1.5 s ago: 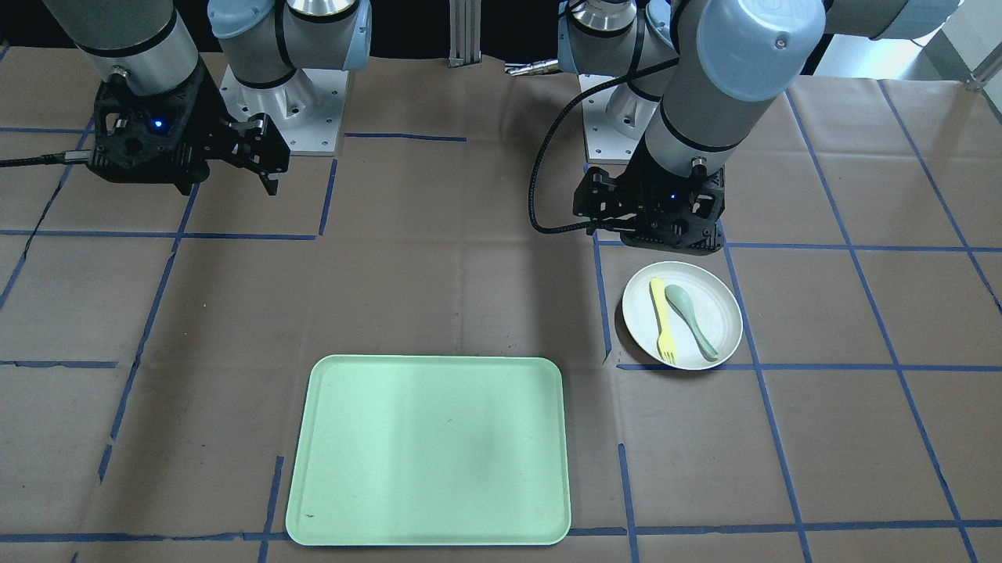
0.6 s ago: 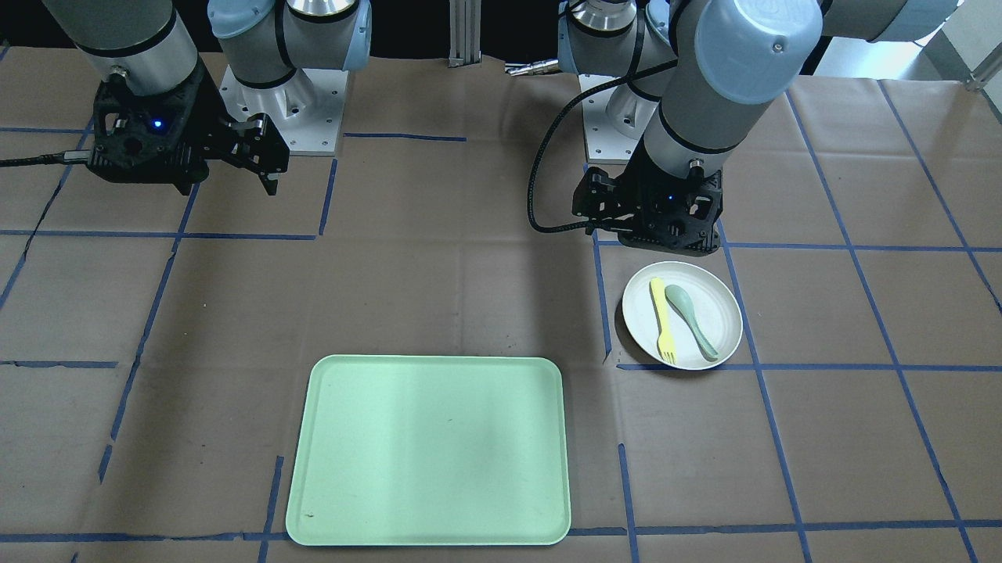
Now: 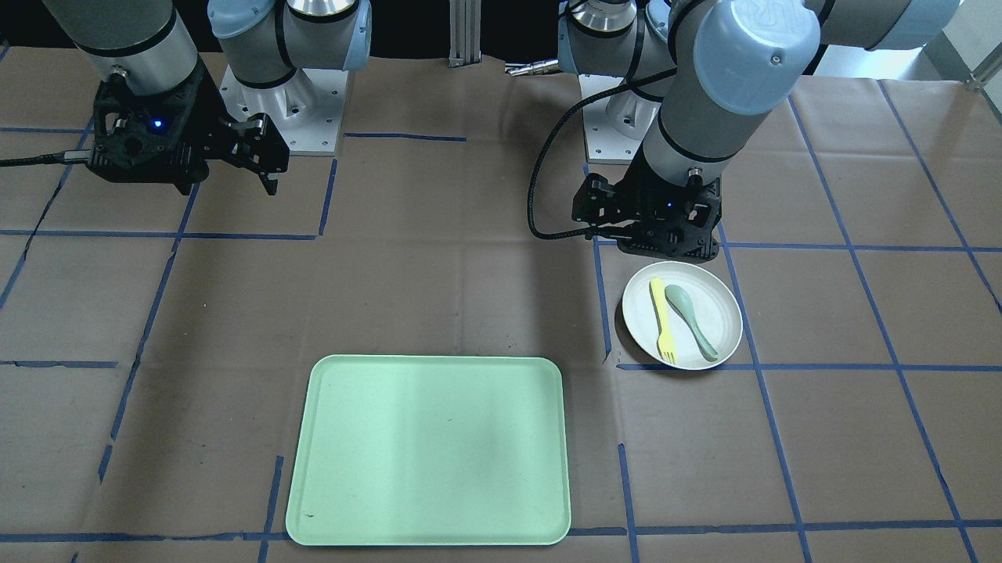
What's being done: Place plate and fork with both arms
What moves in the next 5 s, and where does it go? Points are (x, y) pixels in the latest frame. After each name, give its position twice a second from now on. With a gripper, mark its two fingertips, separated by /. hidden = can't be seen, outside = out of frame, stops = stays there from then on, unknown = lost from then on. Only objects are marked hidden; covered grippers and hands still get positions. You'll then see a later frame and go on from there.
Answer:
white round plate: (681, 314) (681, 314) (681, 314) (681, 314) (681, 314) (681, 314) (681, 314) (681, 314) (654, 330) (618, 350) (562, 381)
yellow plastic fork: (662, 319) (662, 319) (662, 319) (662, 319) (662, 319) (662, 319) (662, 319) (662, 319) (636, 336) (601, 358) (546, 390)
grey-green spoon: (689, 317) (689, 317) (689, 317) (689, 317) (689, 317) (689, 317) (689, 317) (689, 317) (663, 331) (629, 350) (576, 379)
robot's left gripper: (660, 245)/(591, 234) (662, 251)/(594, 240) (698, 271)/(634, 260) (757, 321)/(700, 307) (775, 325)/(728, 311) (769, 329)/(727, 318) (755, 330)/(721, 322) (736, 325)/(724, 322) (731, 325)/(729, 324) (715, 338)/(714, 337) (632, 372)/(629, 372)

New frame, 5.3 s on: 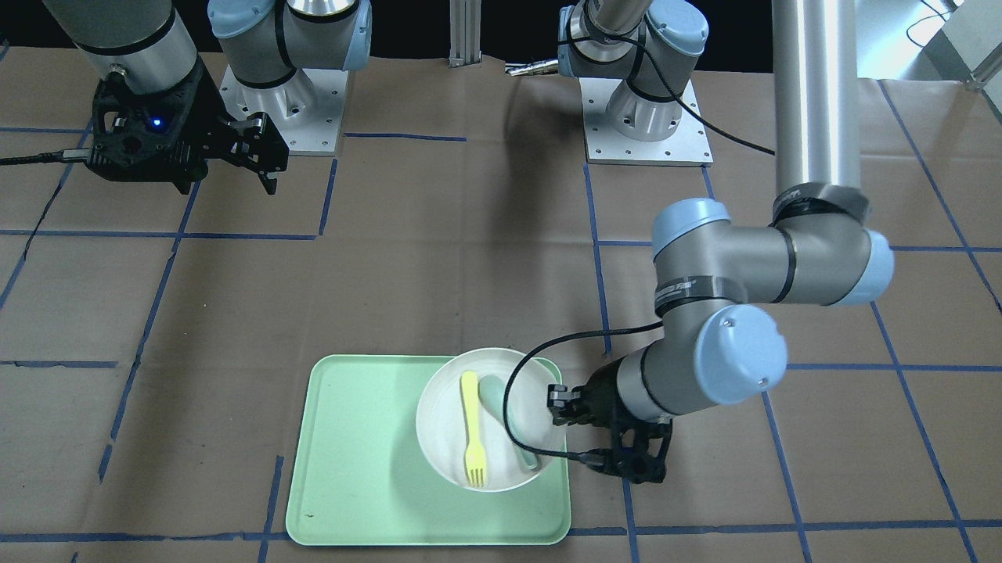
white round plate: (488, 419) (431, 455) stops
yellow plastic fork: (473, 427) (415, 463) (415, 466) (415, 468) (415, 469) (415, 469) (415, 469) (415, 469) hidden hidden hidden
grey-green spoon: (507, 418) (446, 452) stops
robot's left gripper: (562, 415)/(560, 415) (501, 456)/(498, 455) (501, 455)/(499, 455) (519, 446)/(498, 443) (582, 376)/(518, 366) (632, 254)/(560, 244) (645, 221)/(579, 211) (659, 225)/(592, 216) (657, 229)/(592, 221) stops
robot's right gripper: (272, 191)/(193, 190) (272, 191)/(193, 190) (272, 190)/(193, 190) (271, 191)/(192, 191) (264, 211)/(184, 213) (299, 302)/(218, 305) (387, 393)/(306, 401) (437, 426)/(368, 439) (429, 435)/(389, 442) stops

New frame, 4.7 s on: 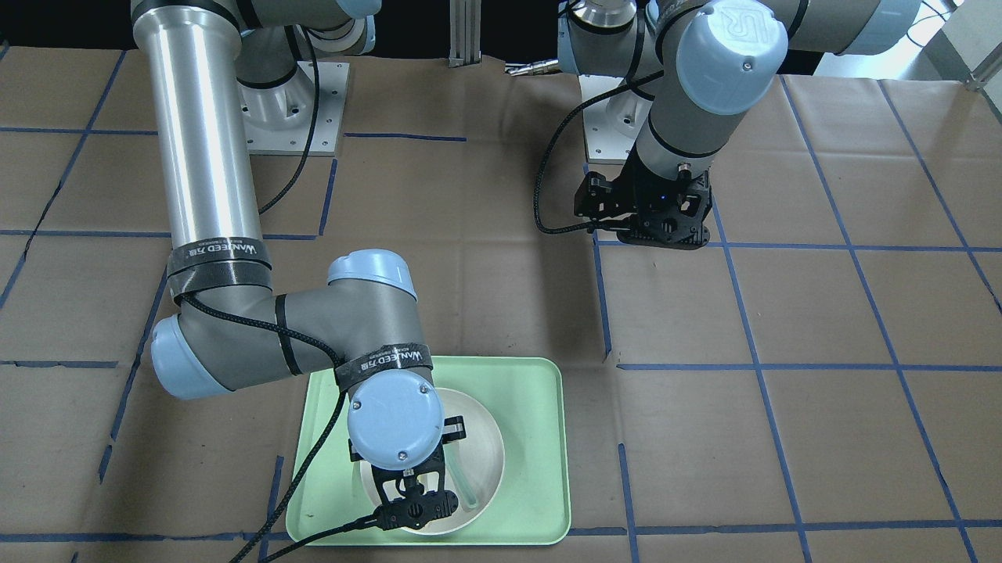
yellow plastic fork: hidden hidden hidden hidden hidden hidden hidden hidden (390, 461) (367, 460) (344, 458)
robot's right gripper: (426, 440)/(394, 446) (428, 447)/(397, 453) (430, 459)/(399, 466) (428, 462)/(401, 467) (427, 462)/(402, 467) (422, 463)/(408, 466) (421, 464)/(411, 466) (421, 459)/(410, 460) (388, 446)/(377, 447) (329, 439)/(318, 439) (332, 448)/(321, 447)

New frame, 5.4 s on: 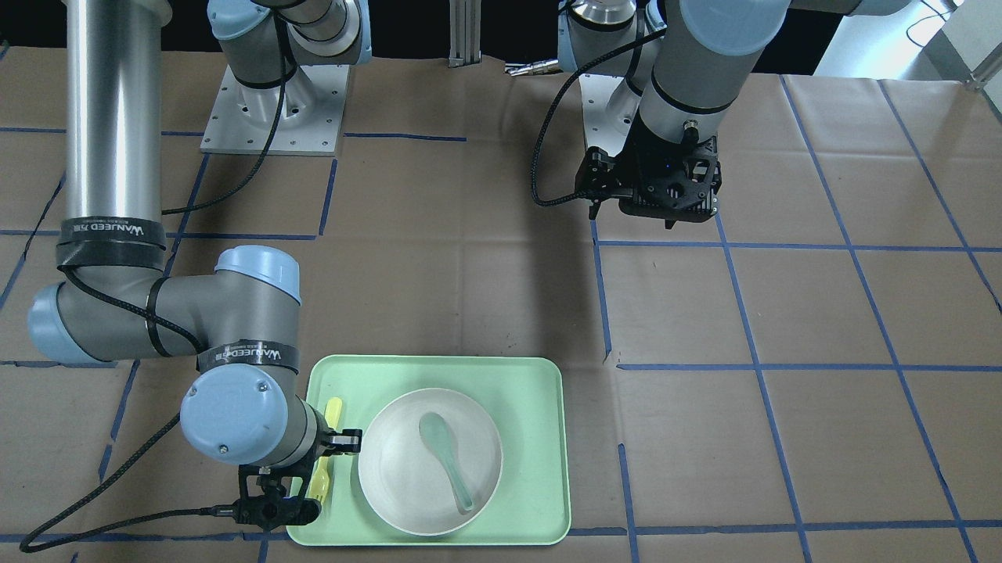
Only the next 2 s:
robot's right gripper: (336, 447)/(305, 446) (328, 400)/(257, 400) (282, 303)/(205, 307) (273, 226)/(196, 228) (274, 211)/(197, 213)

